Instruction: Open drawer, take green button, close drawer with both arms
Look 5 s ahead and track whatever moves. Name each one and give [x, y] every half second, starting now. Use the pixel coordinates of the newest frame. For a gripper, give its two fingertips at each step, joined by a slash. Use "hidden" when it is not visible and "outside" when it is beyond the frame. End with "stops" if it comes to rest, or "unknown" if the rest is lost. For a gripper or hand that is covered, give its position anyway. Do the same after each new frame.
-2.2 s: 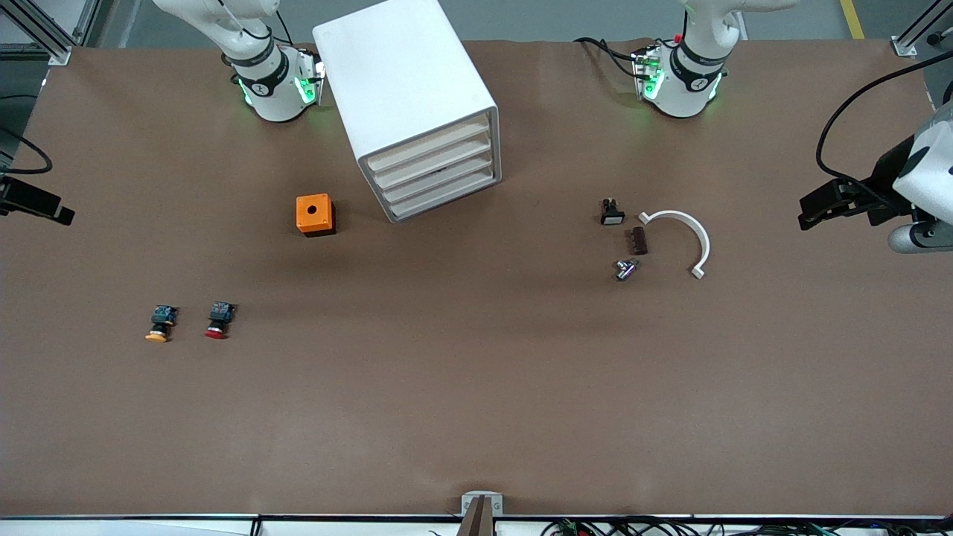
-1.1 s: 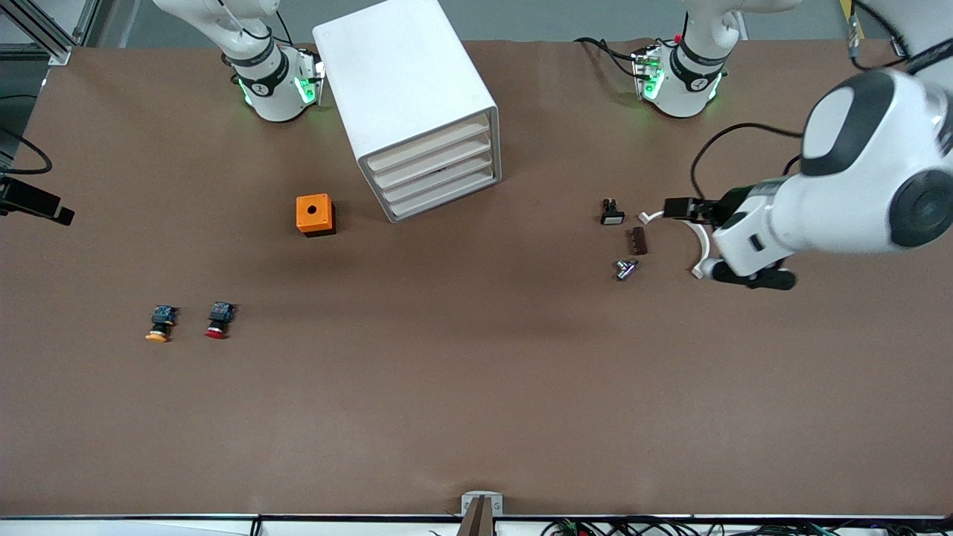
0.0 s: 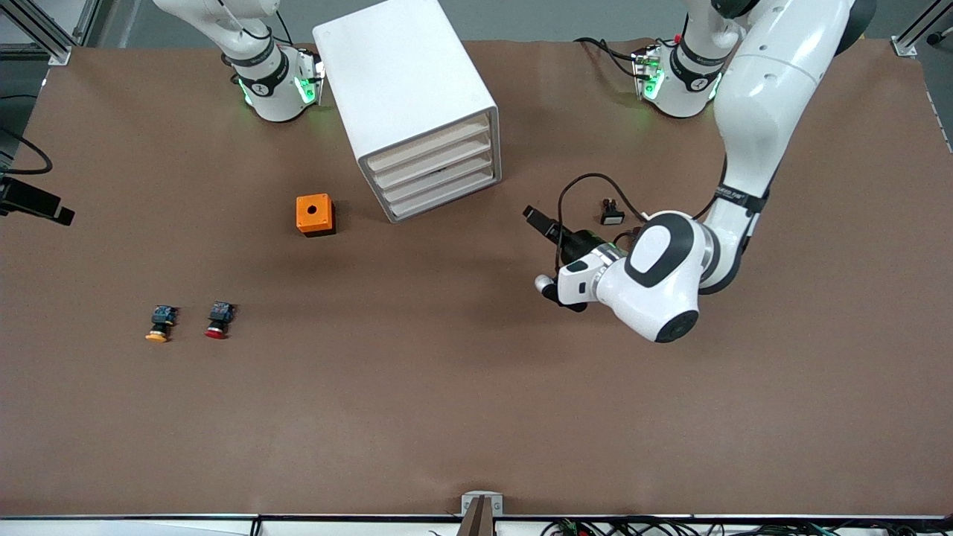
white drawer: [418, 146] [418, 146] [418, 146] [418, 146] [418, 146] [419, 148] [425, 158] [433, 174] [441, 189] stops
green push button: hidden hidden hidden hidden hidden hidden [435, 184] [445, 200] [454, 216] stops
robot's left gripper: [525, 210]/[552, 227] [490, 209]/[506, 227] [456, 189]/[467, 210] [443, 176]/[452, 196] [435, 174]/[440, 185] [436, 178]/[437, 181] [445, 198]/[447, 201] [458, 216]/[459, 219] [465, 230]/[466, 233] [472, 238]/[481, 249] [512, 260]/[530, 281]
robot's right gripper: [11, 209]/[69, 218] [11, 209]/[69, 218] [11, 209]/[69, 218] [11, 209]/[69, 218] [11, 209]/[70, 218] [14, 210]/[72, 219] [19, 213]/[77, 221] [132, 201]/[186, 220] [321, 184]/[363, 217] [404, 213]/[431, 249] [422, 212]/[444, 247]

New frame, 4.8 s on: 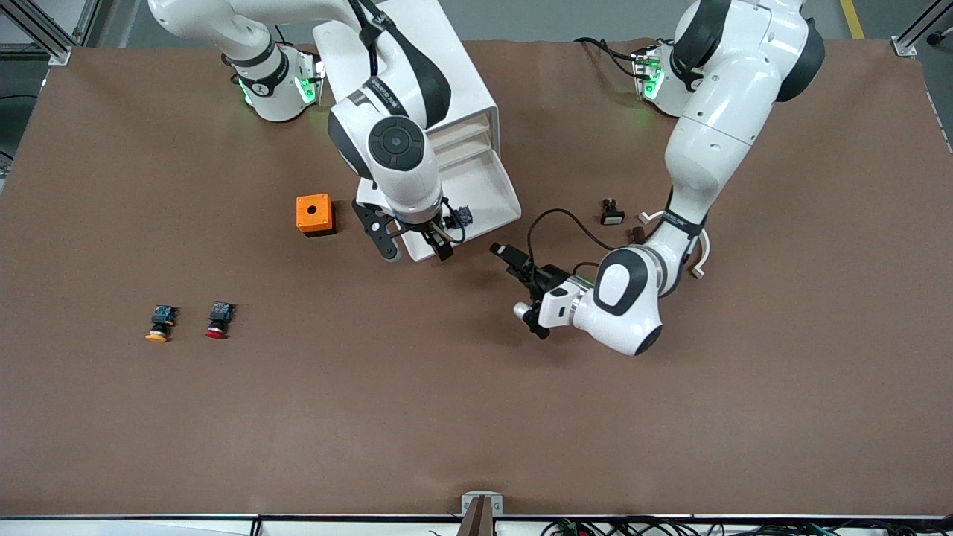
white drawer: [442, 192] [442, 192] [442, 192] [442, 192] [442, 192] [442, 192] [442, 192] [442, 192] [441, 190] [434, 177] [425, 159]
green push button: [454, 219] [454, 219] [454, 219] [454, 219] [454, 219] [436, 223] [352, 243] [268, 262] [204, 281] [230, 299] [250, 311]
robot's left gripper: [492, 248]/[507, 267] [543, 275]/[563, 297] [595, 294]/[621, 321] [638, 309]/[674, 335] [668, 307]/[717, 328] [656, 300]/[707, 312] [567, 302]/[614, 299] [501, 296]/[542, 284] [454, 270]/[491, 256] [439, 254]/[474, 239] [412, 223]/[447, 208]
robot's right gripper: [417, 216]/[440, 251] [423, 209]/[444, 244] [433, 202]/[454, 236] [440, 200]/[461, 233] [448, 209]/[458, 224] [453, 205]/[464, 221] [360, 197]/[373, 216] [190, 240]/[212, 251] [199, 281]/[219, 287] [221, 296]/[242, 300] [236, 310]/[257, 311]

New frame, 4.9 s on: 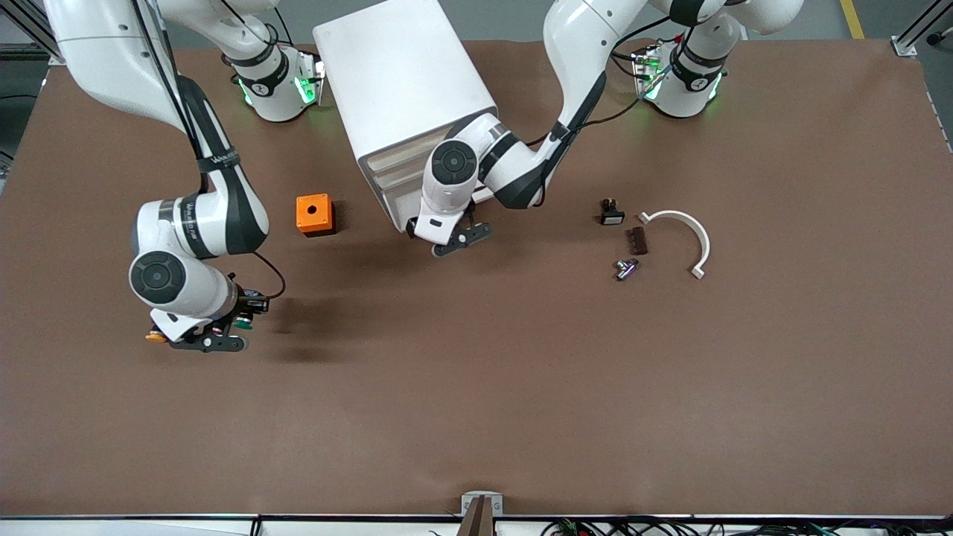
white drawer: [427, 164] [419, 148] stops
green push button: [247, 310] [256, 314] [268, 316] stops
robot's left gripper: [419, 233]/[454, 217] [403, 210]/[437, 196] [398, 206]/[431, 191] [400, 211]/[433, 196] [475, 265]/[515, 257] [587, 298]/[634, 300] [720, 283]/[775, 292] [805, 216]/[869, 219] [804, 182]/[870, 185] [814, 186]/[881, 188] [827, 210]/[895, 212]
robot's right gripper: [234, 308]/[255, 309] [242, 314]/[262, 314] [252, 312]/[272, 313] [253, 315]/[275, 315] [193, 282]/[241, 287] [109, 213]/[163, 222] [41, 178]/[100, 185] [16, 174]/[79, 181] [14, 175]/[78, 182] stops

